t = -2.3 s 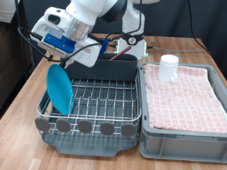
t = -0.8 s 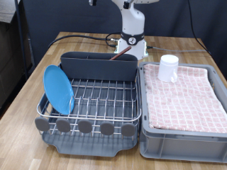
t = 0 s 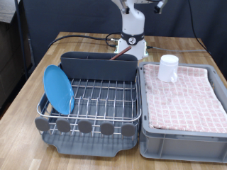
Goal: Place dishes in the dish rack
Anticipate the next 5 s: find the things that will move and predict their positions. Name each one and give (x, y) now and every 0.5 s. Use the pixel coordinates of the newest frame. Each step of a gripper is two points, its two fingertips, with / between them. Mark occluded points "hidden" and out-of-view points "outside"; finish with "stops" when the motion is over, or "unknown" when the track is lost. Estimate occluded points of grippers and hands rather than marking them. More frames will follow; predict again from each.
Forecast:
gripper: (129, 13)/(155, 13) (147, 15)/(173, 15) (157, 13)/(183, 14) (165, 18)/(189, 18) (170, 29)/(192, 28) (173, 39)/(194, 37) (180, 56)/(200, 53) (179, 65)/(199, 62) (175, 69)/(194, 66) (169, 73)/(188, 70) (166, 76)/(185, 73)

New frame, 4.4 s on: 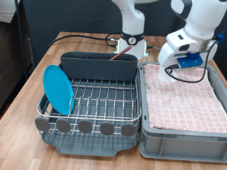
white mug: (168, 69) (168, 69) (168, 69) (169, 68) (170, 66) (167, 64) (162, 61) (157, 58) (150, 62) (146, 70) (146, 80)
gripper: (170, 72)/(189, 69) (166, 75)/(185, 72) (165, 77)/(184, 74) (170, 78)/(179, 76) (176, 76)/(177, 76) (177, 67)/(179, 67) (175, 55)/(177, 56) (165, 60)/(167, 61) (151, 66)/(154, 67) (149, 75)/(151, 76) (150, 86)/(152, 86)

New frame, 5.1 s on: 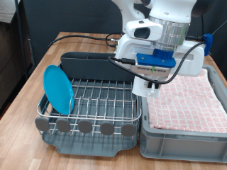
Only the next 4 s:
white mug: (146, 82) (146, 88) (142, 95) (137, 102) (133, 110) (132, 118) (129, 128) (127, 139) (128, 138)
gripper: (150, 87)/(152, 88) (150, 94)/(153, 94) (145, 100)/(148, 101) (140, 107)/(142, 107) (135, 115)/(138, 115) (134, 123)/(137, 123) (131, 131)/(133, 132) (127, 129)/(139, 130) (124, 121)/(155, 120)

